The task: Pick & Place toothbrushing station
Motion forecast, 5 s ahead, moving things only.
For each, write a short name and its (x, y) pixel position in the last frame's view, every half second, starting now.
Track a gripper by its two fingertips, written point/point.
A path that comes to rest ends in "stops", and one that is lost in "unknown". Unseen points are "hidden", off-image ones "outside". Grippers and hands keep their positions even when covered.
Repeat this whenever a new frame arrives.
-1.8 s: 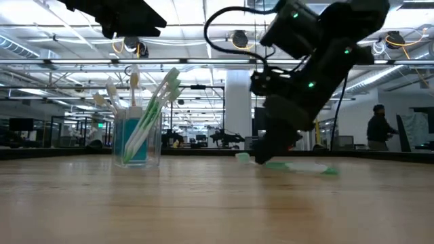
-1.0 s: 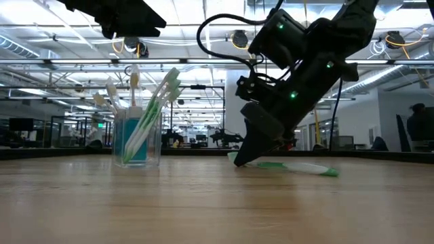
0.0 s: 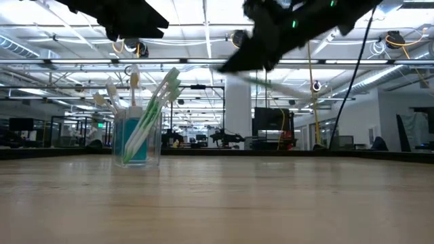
green and white toothbrush: (262, 83) (254, 14) (252, 7) (253, 4) (254, 2) (203, 3) (160, 34) (151, 67) (153, 89) (154, 102) (154, 104)
robot's left gripper: (163, 34)/(168, 25) (208, 10)/outside (239, 7)/outside (248, 6)/outside outside outside (165, 32)/(166, 31) (158, 48)/(159, 47) (162, 75)/(163, 74) (164, 91)/(165, 90) (164, 91)/(165, 90)
robot's right gripper: (222, 84)/(222, 84) outside outside outside outside outside/(257, 6) outside/(262, 13) stops

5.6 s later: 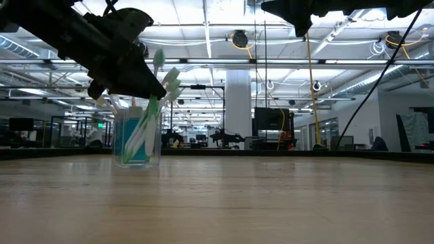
robot's left gripper: (161, 95)/(165, 92) (165, 83)/(175, 71) outside (108, 20)/(96, 5) (105, 49)/(100, 38) (112, 69)/(109, 59) stops
robot's right gripper: outside/(262, 13) outside/(262, 13) outside/(269, 7) (314, 11)/(306, 26) (325, 31)/(319, 42) (322, 57)/(318, 65) (328, 70)/(325, 75) (337, 76)/(331, 81) (346, 71)/(335, 78) stops

